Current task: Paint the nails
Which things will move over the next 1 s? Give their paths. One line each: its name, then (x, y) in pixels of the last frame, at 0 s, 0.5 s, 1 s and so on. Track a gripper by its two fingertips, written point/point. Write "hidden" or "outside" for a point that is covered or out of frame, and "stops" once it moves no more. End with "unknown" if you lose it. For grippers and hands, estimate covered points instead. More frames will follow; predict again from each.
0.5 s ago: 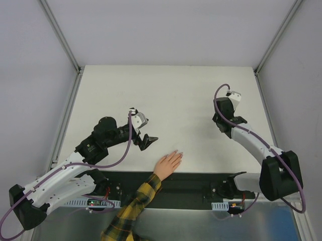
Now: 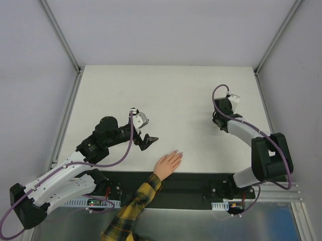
robot's right gripper: (219, 119)/(221, 119) (215, 112)/(226, 115) (210, 116)/(227, 117)

